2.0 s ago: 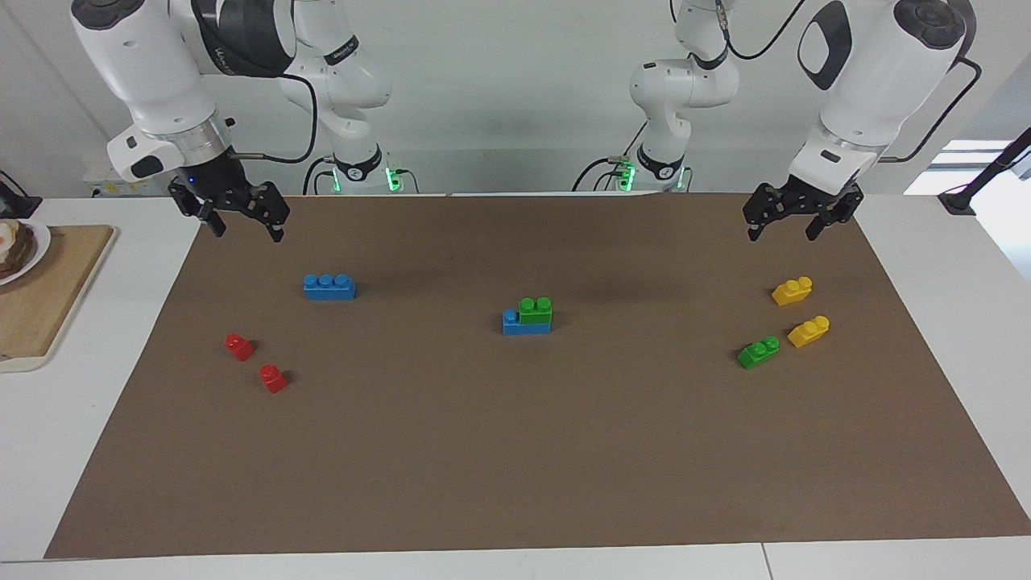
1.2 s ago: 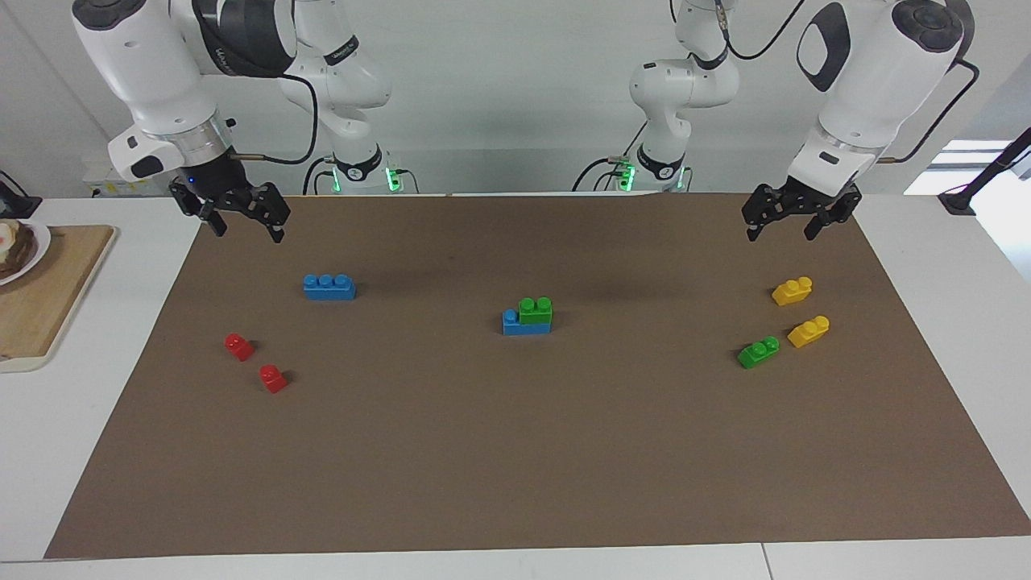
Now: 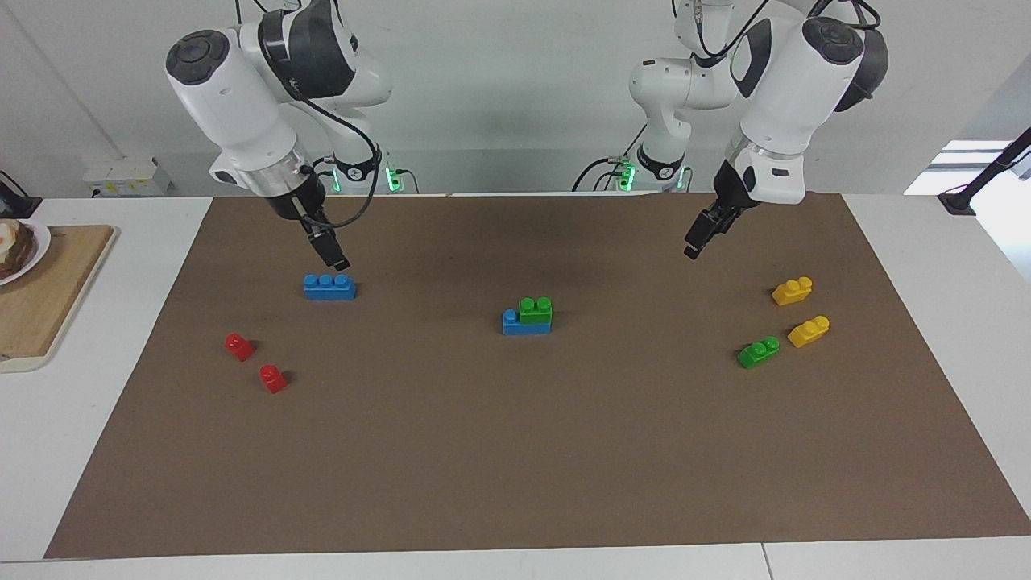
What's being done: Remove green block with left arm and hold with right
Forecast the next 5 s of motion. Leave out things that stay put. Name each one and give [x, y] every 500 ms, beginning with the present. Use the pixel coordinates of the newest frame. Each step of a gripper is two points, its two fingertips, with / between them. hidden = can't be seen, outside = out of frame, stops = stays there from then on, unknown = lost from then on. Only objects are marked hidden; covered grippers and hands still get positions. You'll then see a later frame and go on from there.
robot's left gripper: [693, 255]/[721, 231] [692, 267]/[705, 236] [652, 289]/[654, 253] [639, 297]/[639, 260] [614, 303]/[613, 265] [595, 314]/[588, 276] [564, 310]/[555, 273] [545, 318]/[536, 282] [545, 323]/[534, 288] [547, 326]/[536, 291] [545, 323]/[539, 305]
robot's right gripper: [328, 232]/[344, 267] [377, 253]/[382, 292] [431, 274]/[431, 314] [468, 276]/[472, 314] [496, 277]/[500, 313] [510, 287]/[515, 322] [509, 303]/[513, 338] [507, 306]/[510, 341] [506, 312]/[508, 340] [507, 319]/[508, 335] [508, 323]/[509, 336]

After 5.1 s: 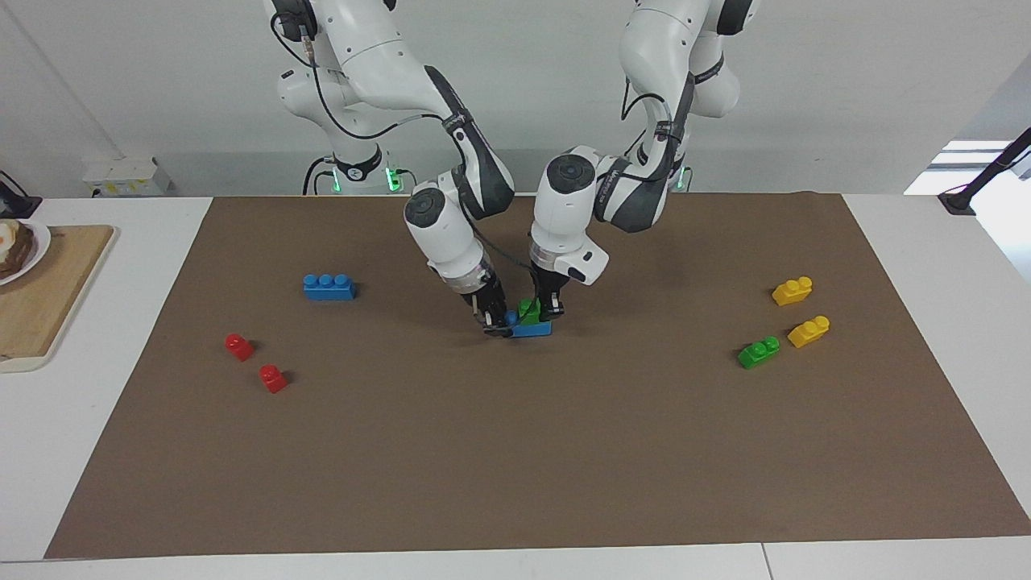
green block: [535, 313] [537, 312] [544, 309] [608, 272] [681, 250] [724, 250] [739, 272] [740, 291] [737, 297] stops
long blue block: [527, 324] [527, 325] [527, 327] [507, 325] [418, 328] [344, 327] [332, 331] stops
robot's left gripper: [544, 321]/[540, 308] [544, 322]/[540, 309] [555, 320]/[551, 306] [616, 284]/[617, 269] [685, 264]/[693, 253] [721, 258]/[734, 253] [744, 273]/[759, 271] [731, 300]/[745, 298] [729, 303]/[743, 302] [721, 304]/[753, 300] [744, 287]/[786, 283]
robot's right gripper: [508, 323]/[509, 336] [508, 324]/[508, 337] [508, 327]/[508, 339] [498, 324]/[498, 338] [396, 326]/[395, 341] [327, 327]/[324, 342] [315, 328]/[312, 342] [317, 335]/[314, 349] [319, 332]/[315, 352] [314, 321]/[308, 357] [280, 308]/[275, 348]

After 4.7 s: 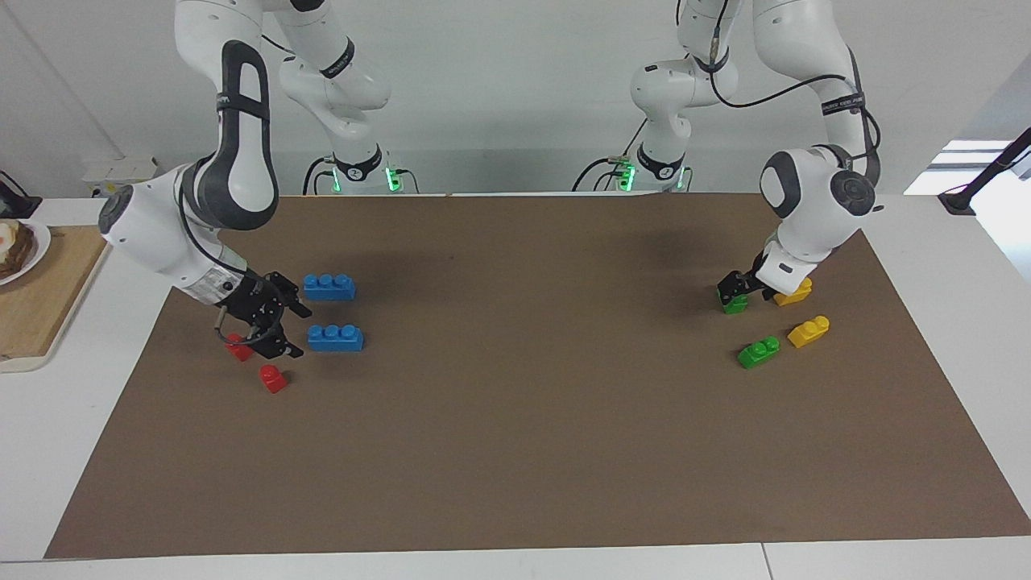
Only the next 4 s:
robot's left gripper: [727, 301]/[766, 297] [753, 276]/[797, 271] [768, 248]/[815, 244] [773, 239]/[821, 236] [762, 241]/[813, 240] stops
robot's right gripper: [307, 317]/[299, 354] [260, 304]/[264, 341] [239, 262]/[280, 276] [231, 237]/[286, 241] stops

